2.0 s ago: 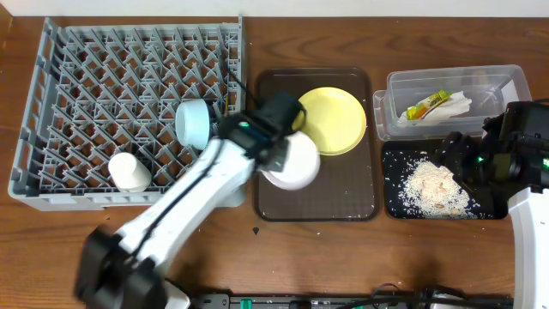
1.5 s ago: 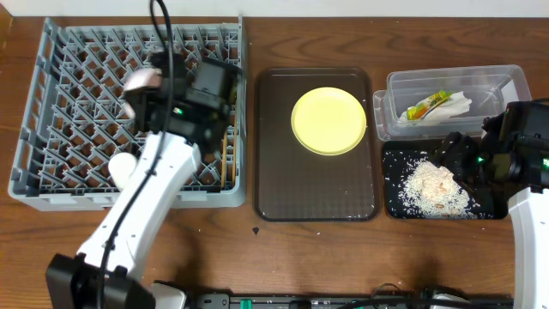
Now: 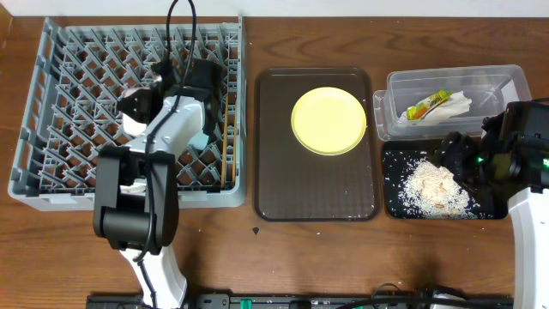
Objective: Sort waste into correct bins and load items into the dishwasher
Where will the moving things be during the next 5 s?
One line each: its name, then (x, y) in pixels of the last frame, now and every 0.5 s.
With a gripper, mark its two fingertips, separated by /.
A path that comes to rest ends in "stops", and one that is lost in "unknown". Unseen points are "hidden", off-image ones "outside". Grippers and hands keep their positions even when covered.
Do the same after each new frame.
pale pink bowl: (139, 112) (145, 114) (151, 117) stops
yellow plate: (329, 121) (329, 121) (329, 121) (329, 121) (329, 121) (329, 121) (308, 136) (330, 124) (317, 147) hidden hidden
robot's left gripper: (121, 105)/(133, 109) (171, 95)/(198, 96) (284, 120)/(309, 124) (290, 143)/(310, 141) (279, 157)/(295, 156) (275, 141)/(298, 141) (265, 138)/(292, 139) (255, 137)/(291, 140) (282, 141)/(290, 142) (203, 117)/(208, 118) (92, 83)/(97, 85)
robot's right gripper: (430, 153)/(456, 176) (429, 153)/(456, 176) (429, 153)/(456, 176) (414, 154)/(439, 170) (347, 160)/(363, 167) (333, 147)/(347, 159) (335, 160)/(335, 160) (366, 136)/(366, 136) (348, 146)/(349, 146) (341, 157)/(358, 153) (345, 154)/(365, 150)

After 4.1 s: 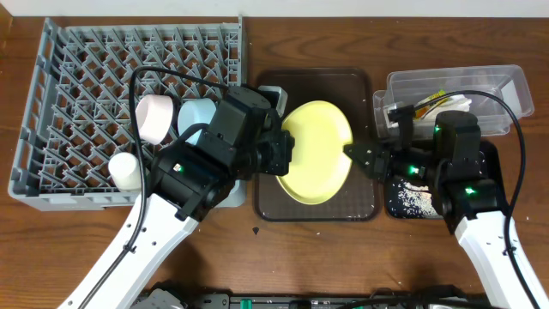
yellow plate: (314, 152) hidden hidden hidden hidden hidden (118, 125) stops
robot's left gripper: (286, 141)/(290, 141) (162, 108)/(168, 108) (91, 81)/(96, 82) (104, 91)/(109, 92) (93, 83)/(130, 96) (109, 93)/(160, 96) (124, 138)/(181, 131) (126, 137)/(183, 131) (127, 138)/(184, 131) (126, 138)/(184, 131) (110, 140)/(169, 129)
robot's right gripper: (344, 149)/(352, 146) (342, 157)/(359, 153) (345, 154)/(365, 150) (346, 155)/(367, 151) (346, 155)/(367, 152) (362, 153)/(387, 152) (377, 141)/(420, 129) (390, 166)/(440, 142) (384, 187)/(432, 169) stops

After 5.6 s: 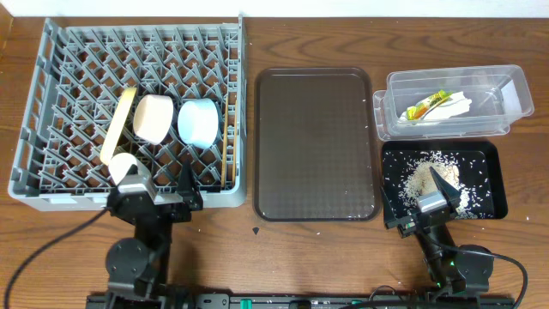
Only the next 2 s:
robot's left gripper: (137, 165)/(185, 160) (152, 174)/(196, 170) (156, 177)/(199, 174) stops

